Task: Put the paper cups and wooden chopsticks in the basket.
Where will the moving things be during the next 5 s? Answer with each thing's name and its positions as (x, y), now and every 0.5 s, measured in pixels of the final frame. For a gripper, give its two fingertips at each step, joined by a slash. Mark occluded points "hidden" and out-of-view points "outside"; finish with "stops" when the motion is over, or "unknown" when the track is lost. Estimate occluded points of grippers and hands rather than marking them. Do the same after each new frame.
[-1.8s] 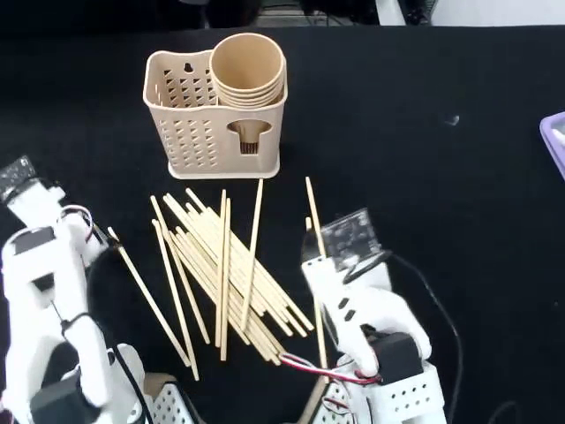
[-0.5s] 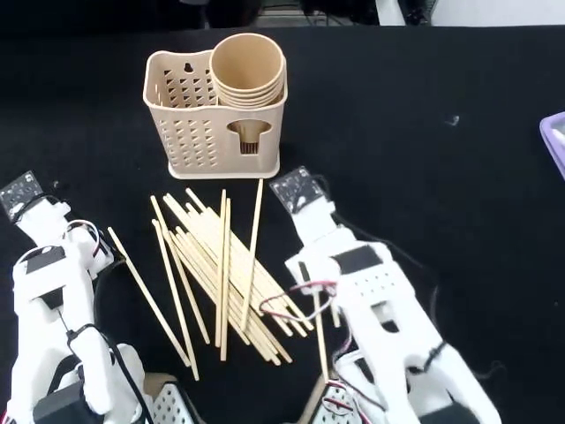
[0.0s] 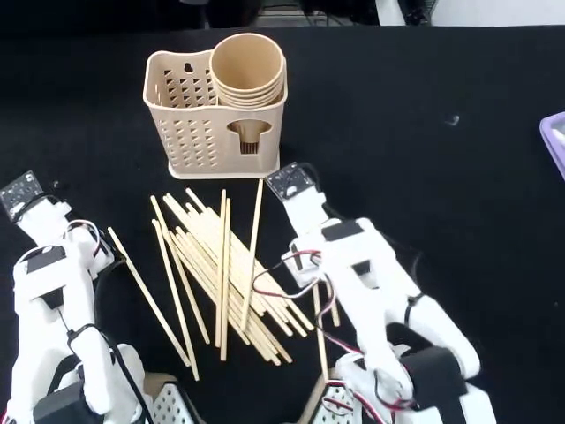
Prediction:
wooden chopstick: (322, 252) (322, 256) (321, 260) (321, 263) (326, 263) (330, 263) (336, 252) (347, 243) (350, 250) (355, 248) (359, 245)
wooden chopstick: (317, 299) (320, 298) (324, 297) (327, 297) (331, 296) (335, 295) (345, 286) (358, 277) stops
right gripper: (310, 277)/(335, 267) (312, 277)/(333, 268) (315, 276)/(330, 270) (318, 276)/(328, 272) (321, 278)/(333, 273) (325, 281)/(338, 275) (335, 265)/(345, 261) (352, 261)/(361, 255) (353, 273)/(366, 264) (347, 272)/(370, 258) (347, 270)/(371, 254)

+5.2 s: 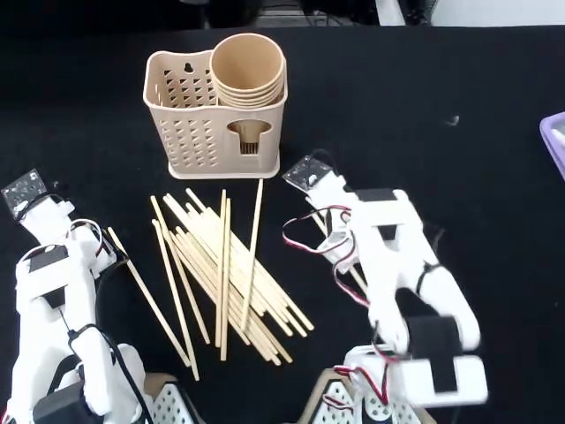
wooden chopstick: (361, 244) (361, 244) (360, 248) (355, 266) (355, 266) (357, 267) (360, 264) (344, 221) (275, 148) (208, 92) (187, 79)
wooden chopstick: (358, 277) (358, 277) (358, 279) (360, 284) (361, 284) (365, 283) (376, 274) (358, 233) (285, 161) (213, 103) (192, 89)
right gripper: (348, 269)/(372, 252) (351, 260)/(375, 241) (356, 274)/(377, 255) (357, 277)/(373, 262) (353, 277)/(372, 261) (355, 278)/(367, 268) (356, 268)/(363, 260) (331, 217)/(339, 209) (257, 136)/(269, 129) (192, 74)/(205, 68) (166, 51)/(182, 45)

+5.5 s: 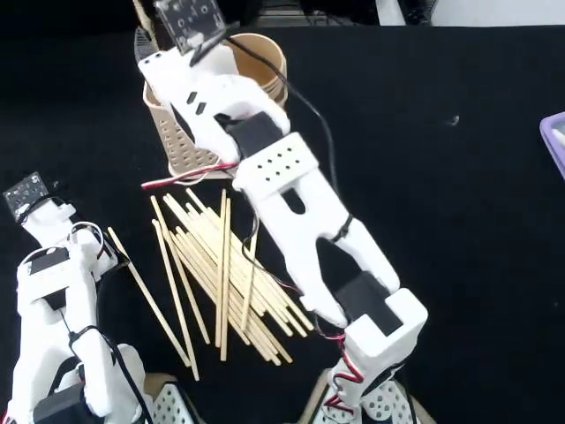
wooden chopstick: (166, 66) (176, 89) stops
wooden chopstick: (171, 74) (190, 91) (203, 95) stops
wooden chopstick: (252, 254) (252, 254) (252, 254) (252, 254) (257, 254) (272, 253) (288, 249) (294, 247) stops
wooden chopstick: (221, 268) (221, 268) (221, 268) (221, 268) (226, 268) (237, 274) (242, 283) (248, 283) (252, 281) stops
wooden chopstick: (226, 279) (226, 279) (226, 279) (226, 279) (230, 282) (243, 295) (250, 305) (266, 311) (275, 314) stops
wooden chopstick: (237, 247) (237, 247) (237, 247) (237, 247) (237, 249) (240, 257) (245, 262) (249, 266) (253, 268) stops
right gripper: (139, 27)/(159, 22) (164, 66)/(196, 55) (208, 185)/(237, 169) (221, 260)/(254, 239) (226, 275)/(257, 254) (233, 278)/(255, 262) (236, 281)/(255, 267) (240, 286)/(259, 271) (243, 288)/(261, 273) (242, 287)/(261, 271) (233, 283)/(255, 265)

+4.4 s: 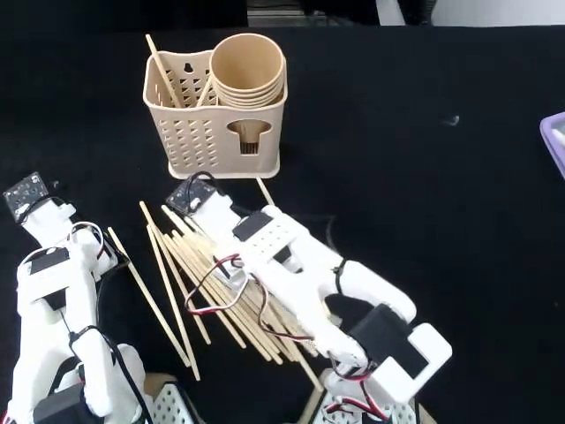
wooden chopstick: (294, 247) (294, 247) (293, 247) (293, 247) (292, 247) (292, 247) (292, 248) (285, 252) (276, 257) (270, 266) (264, 272)
wooden chopstick: (275, 314) (275, 314) (276, 313) (277, 312) (276, 310) (248, 320) (214, 332) stops
right gripper: (244, 287)/(262, 272) (235, 285)/(257, 267) (227, 275)/(247, 258) (219, 264)/(238, 248) (223, 260)/(242, 245) (255, 258)/(278, 240) (277, 267)/(298, 250) (282, 276)/(297, 261) (283, 276)/(293, 266) (276, 284)/(289, 273) (268, 290)/(282, 276)

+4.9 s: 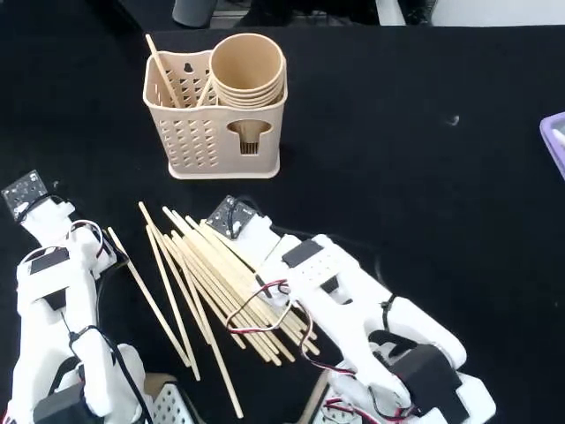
wooden chopstick: (267, 274) (261, 267) (274, 259) (261, 244) (265, 269) (299, 276) (307, 276) (306, 275) (305, 273) (308, 259) (248, 185)
wooden chopstick: (264, 278) (261, 267) (273, 262) (274, 253) (272, 274) (288, 269) (292, 267) (293, 266) (294, 265) (294, 249) (237, 176)
wooden chopstick: (260, 277) (256, 276) (256, 276) (256, 276) (259, 278) (286, 278) (293, 278) stops
right gripper: (269, 293)/(285, 278) (268, 277)/(275, 269) (277, 268)/(284, 261) (268, 255)/(275, 249) (277, 284)/(285, 277) (300, 285)/(308, 277) (302, 285)/(314, 272) (303, 283)/(314, 272) (306, 281)/(314, 273) (307, 264)/(314, 257) (234, 171)/(244, 166)

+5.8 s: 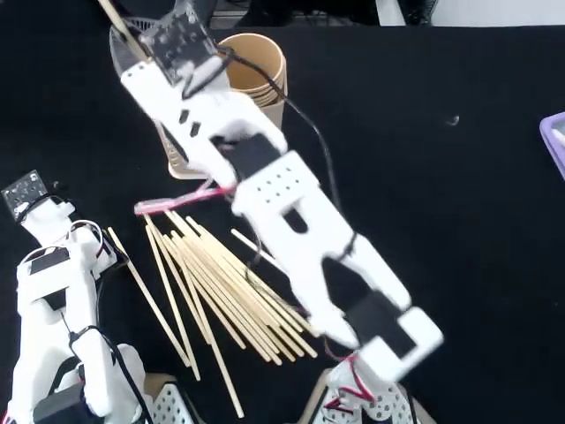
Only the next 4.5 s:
wooden chopstick: (151, 67) (161, 71) (184, 79) (204, 86) (213, 88) stops
wooden chopstick: (146, 60) (155, 62) (174, 81) (178, 89) stops
wooden chopstick: (293, 278) (293, 278) (293, 278) (293, 278) (293, 278) (293, 278) (296, 278) (305, 262) (302, 231) (237, 99)
right gripper: (117, 23)/(132, 19) (134, 42)/(147, 39) (139, 45)/(165, 33) (196, 115)/(221, 100) (236, 204)/(258, 187) (272, 268)/(290, 252) (293, 282)/(305, 271) (300, 264)/(308, 257) (290, 229)/(298, 222) (227, 101)/(241, 95)

